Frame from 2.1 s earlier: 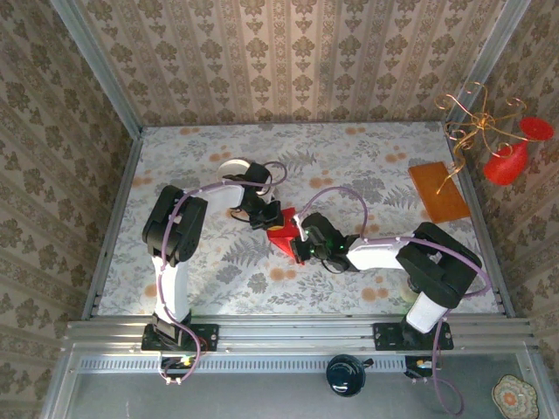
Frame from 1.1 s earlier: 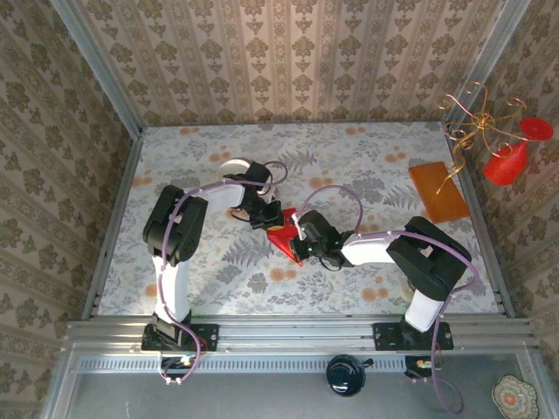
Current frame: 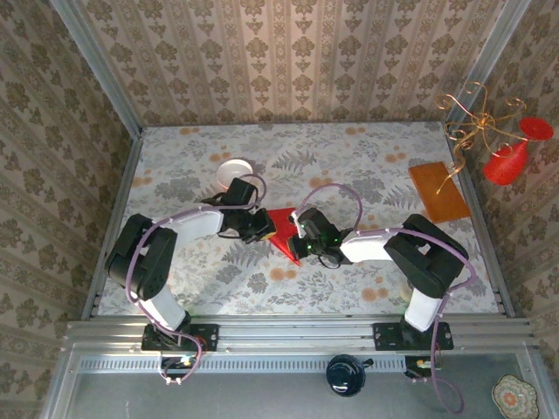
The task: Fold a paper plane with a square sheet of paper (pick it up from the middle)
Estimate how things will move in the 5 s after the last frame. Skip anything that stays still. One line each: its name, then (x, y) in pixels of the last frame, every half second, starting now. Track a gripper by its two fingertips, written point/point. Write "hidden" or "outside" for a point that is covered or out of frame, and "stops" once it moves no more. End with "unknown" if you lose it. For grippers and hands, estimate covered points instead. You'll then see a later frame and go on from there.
robot's left gripper: (273, 233)/(275, 232) (281, 236)/(282, 236) (280, 239)/(281, 238) (277, 242)/(278, 241) stops
robot's right gripper: (292, 241)/(292, 241) (292, 241)/(292, 241) (292, 241)/(292, 240) (291, 240)/(292, 240) (291, 240)/(292, 240) (297, 226)/(309, 224) (291, 240)/(294, 239) (282, 248)/(283, 248) stops

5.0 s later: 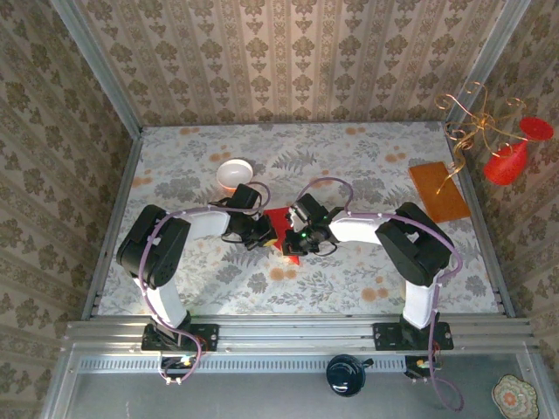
robot's left gripper: (274, 240)/(275, 240) (274, 240)/(275, 240) (274, 241)/(274, 240) (274, 241)/(275, 240) (275, 240)/(275, 240) (281, 234)/(281, 234) (286, 244)/(286, 244) (283, 245)/(284, 245) (255, 230)/(256, 230) (258, 228)/(264, 224) (266, 242)/(275, 235)
robot's right gripper: (285, 252)/(286, 252) (287, 254)/(288, 254) (290, 257)/(291, 257) (307, 266)/(307, 266) (292, 250)/(292, 250) (295, 253)/(295, 253) (295, 253)/(295, 253) (296, 253)/(296, 253) (296, 253)/(297, 253) (285, 235)/(290, 236) (289, 234)/(295, 236)

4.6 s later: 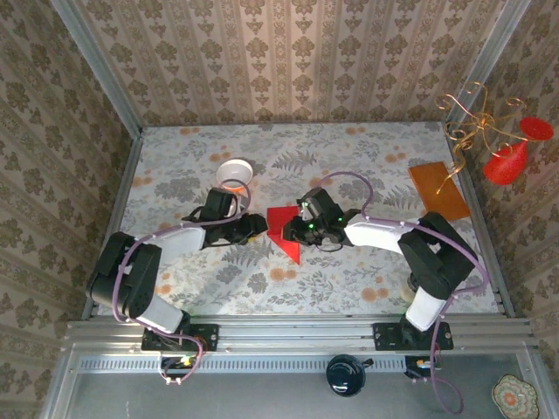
robot's left gripper: (260, 233)/(268, 228) (267, 242)/(275, 235) (270, 240)/(278, 233) (274, 238)/(280, 231) (276, 231)/(281, 226) (279, 231)/(283, 226) (277, 229)/(277, 229) (275, 218)/(275, 218) stops
robot's right gripper: (285, 234)/(290, 235) (290, 235)/(296, 237) (292, 236)/(297, 237) (292, 236)/(297, 237) (293, 236)/(297, 237) (293, 236)/(297, 237) (292, 234)/(299, 236) (291, 226)/(302, 223) (284, 242)/(295, 237) stops

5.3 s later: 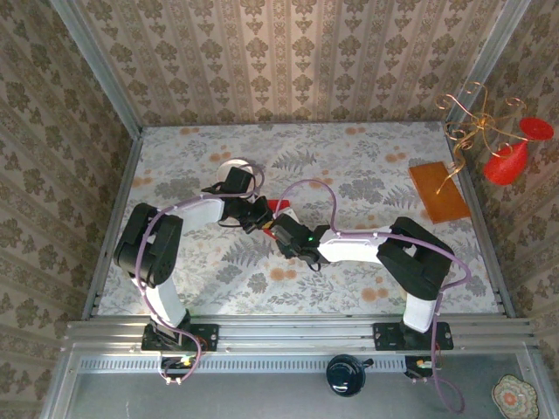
red folded paper: (278, 223) (278, 222) (278, 222) (278, 221) (278, 223) (279, 228) stops
robot's left gripper: (274, 222)/(275, 221) (274, 222)/(275, 221) (274, 222)/(276, 221) (252, 214)/(259, 207) (256, 220)/(263, 213) (263, 218)/(273, 211) (268, 229)/(280, 221) (274, 234)/(277, 232) (279, 225)/(279, 225) stops
robot's right gripper: (287, 239)/(295, 235) (288, 241)/(295, 237) (291, 240)/(294, 238) (290, 242)/(291, 241) (288, 242)/(290, 242) (290, 248)/(292, 248) (296, 249)/(299, 248) (298, 249)/(302, 247) (292, 243)/(302, 235) (296, 246)/(303, 238) (296, 241)/(298, 238)

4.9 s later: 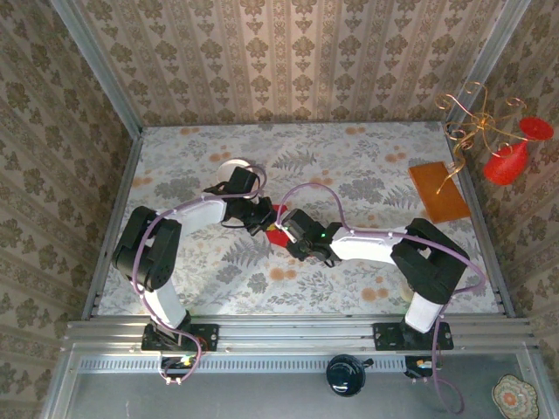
robot's left gripper: (280, 224)/(280, 224) (266, 226)/(275, 218) (244, 214)/(253, 205) (254, 226)/(263, 219) (271, 234)/(280, 229) (273, 235)/(282, 229) (271, 238)/(282, 232) (270, 239)/(283, 232) (270, 238)/(283, 231) (277, 216)/(284, 211) (276, 223)/(282, 218)
robot's right gripper: (295, 241)/(299, 237) (294, 244)/(295, 243) (289, 247)/(290, 246) (289, 246)/(289, 246) (288, 245)/(288, 245) stops

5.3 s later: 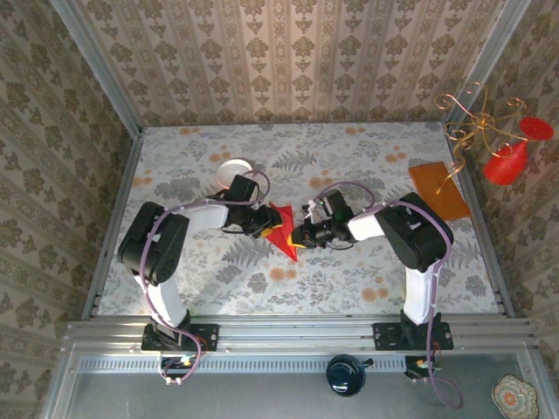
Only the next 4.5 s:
robot's left gripper: (272, 230)/(281, 224) (271, 231)/(284, 225) (270, 232)/(285, 226) (271, 231)/(285, 225) (277, 211)/(285, 208) (285, 220)/(287, 219) (288, 224)/(290, 223) stops
robot's right gripper: (290, 241)/(290, 241) (290, 241)/(290, 242) (292, 241)/(294, 242) (294, 242)/(294, 243) (293, 242)/(294, 243) (294, 242)/(294, 243) (294, 242)/(294, 242) (292, 240)/(296, 242) (300, 235)/(305, 237) (289, 242)/(292, 243)

